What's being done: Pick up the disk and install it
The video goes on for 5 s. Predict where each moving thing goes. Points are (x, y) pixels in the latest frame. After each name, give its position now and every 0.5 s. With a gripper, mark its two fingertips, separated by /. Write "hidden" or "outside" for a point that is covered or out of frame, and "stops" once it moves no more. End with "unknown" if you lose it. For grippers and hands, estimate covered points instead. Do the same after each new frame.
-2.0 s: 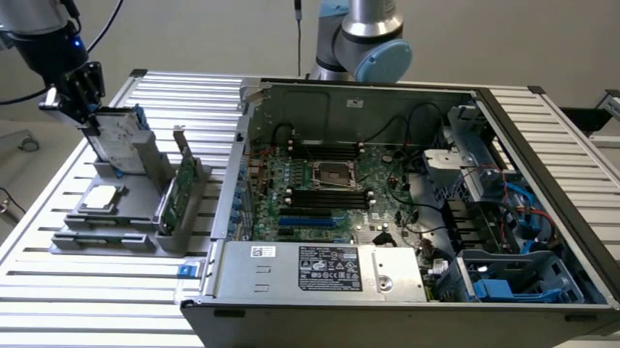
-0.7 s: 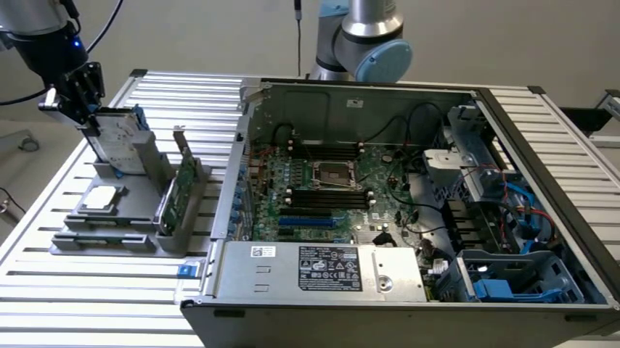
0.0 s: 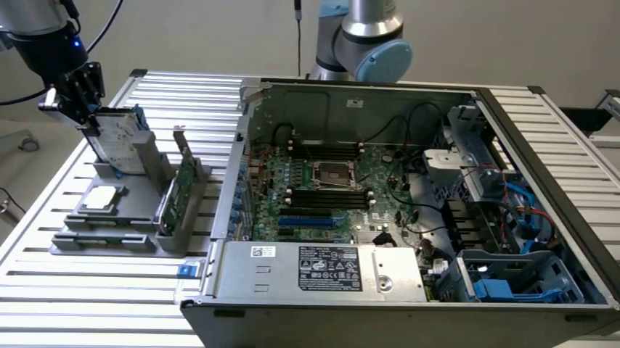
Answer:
hard disk in blue caddy: (122, 141) (122, 141) (119, 135) (114, 126) (110, 115) (106, 103) (102, 91) (109, 79) (117, 66) (127, 55) (134, 48)
gripper: (100, 126)/(95, 135) (100, 126)/(95, 135) (98, 121)/(92, 130) (92, 110)/(86, 119) (86, 99)/(79, 107) (80, 87)/(72, 95) (76, 74)/(69, 82) (82, 61)/(75, 69) (91, 47)/(84, 54) (100, 31)/(92, 39) (108, 17)/(100, 24)

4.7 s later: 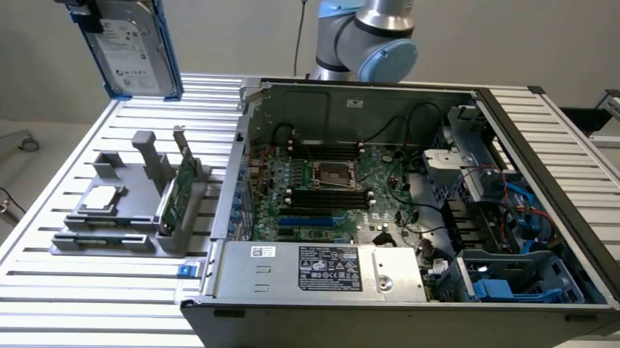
hard disk in blue caddy: (131, 50) (136, 46) (144, 44) (157, 44) (171, 44) (185, 45) (202, 45) (216, 48) (228, 51) (244, 56) (260, 60)
gripper: (103, 25)/(96, 33) (108, 15)/(101, 22) (112, 16)/(105, 24) (125, 18)/(118, 26) (143, 18)/(137, 26) (160, 19)/(155, 27) (178, 20)/(173, 29) (194, 23)/(190, 31) (203, 27)/(199, 36) (215, 32)/(211, 41) (230, 37)/(227, 46)

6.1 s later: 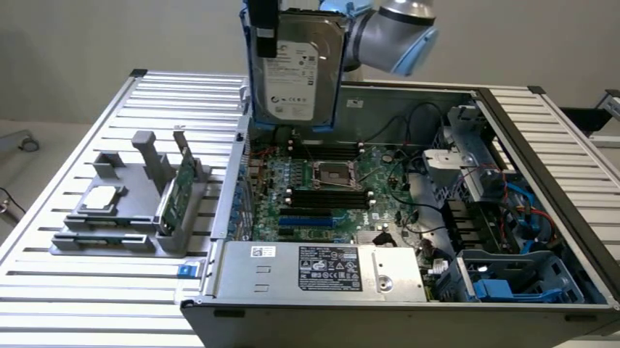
hard disk in blue caddy: (295, 71) (310, 77) (322, 85) (334, 93) (347, 101) (359, 111) (373, 122) (389, 133) (405, 145) (422, 158) (444, 170)
gripper: (268, 47)/(266, 58) (282, 53)/(281, 64) (292, 61)/(291, 72) (302, 69)/(302, 81) (313, 78)/(313, 91) (324, 87)/(325, 101) (335, 97)/(337, 112) (347, 109)/(350, 125) (361, 121)/(364, 138) (378, 133)/(383, 152) (400, 144)/(405, 164)

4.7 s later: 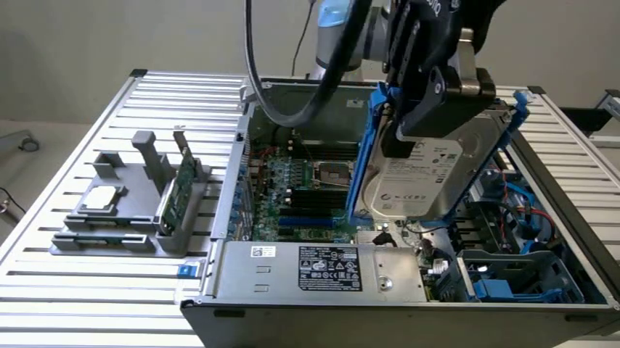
hard disk in blue caddy: (428, 162) (454, 175) (480, 186) (504, 197) (519, 201) (535, 204) (547, 208) (552, 214) (552, 217) (552, 219) (550, 222)
gripper: (386, 138)/(391, 157) (409, 149)/(415, 169) (434, 162)/(442, 183) (460, 172)/(470, 194) (486, 178)/(498, 200) (512, 179)/(525, 202) (532, 183)/(545, 205) (540, 188)/(554, 210) (543, 191)/(557, 214) (540, 195)/(554, 217) (539, 197)/(552, 219)

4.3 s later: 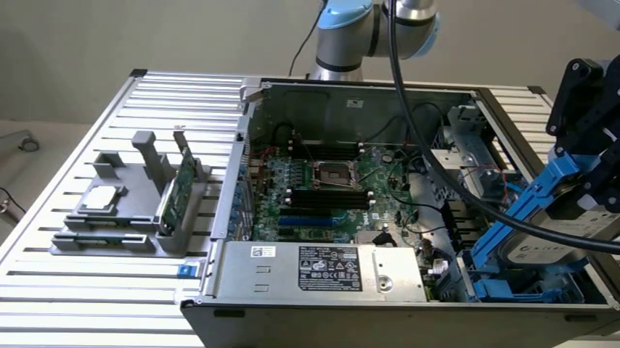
hard disk in blue caddy: (552, 218) (551, 221) (548, 223) (546, 225) (545, 227) (544, 228) (542, 228) (540, 227) (539, 229) (537, 231) (535, 234)
gripper: (541, 194)/(555, 216) (540, 196)/(553, 218) (537, 199)/(550, 221) (535, 202)/(548, 224) (533, 204)/(546, 226) (532, 206)/(544, 228) (530, 206)/(543, 227) (528, 204)/(540, 226) (526, 206)/(538, 227) (524, 209)/(535, 230) (520, 212)/(532, 233)

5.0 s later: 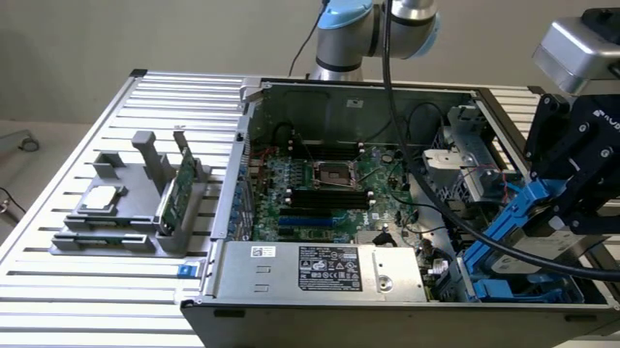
hard disk in blue caddy: (535, 234) (531, 238) (518, 252) (497, 276) stops
gripper: (520, 212)/(532, 233) (517, 215)/(528, 236) (513, 218)/(525, 241) (508, 215)/(526, 249) (508, 216)/(526, 249) (509, 218)/(524, 247) (512, 226)/(519, 239) (516, 232)/(516, 233) (516, 232)/(516, 233) (516, 232)/(516, 233) (512, 226)/(520, 240)

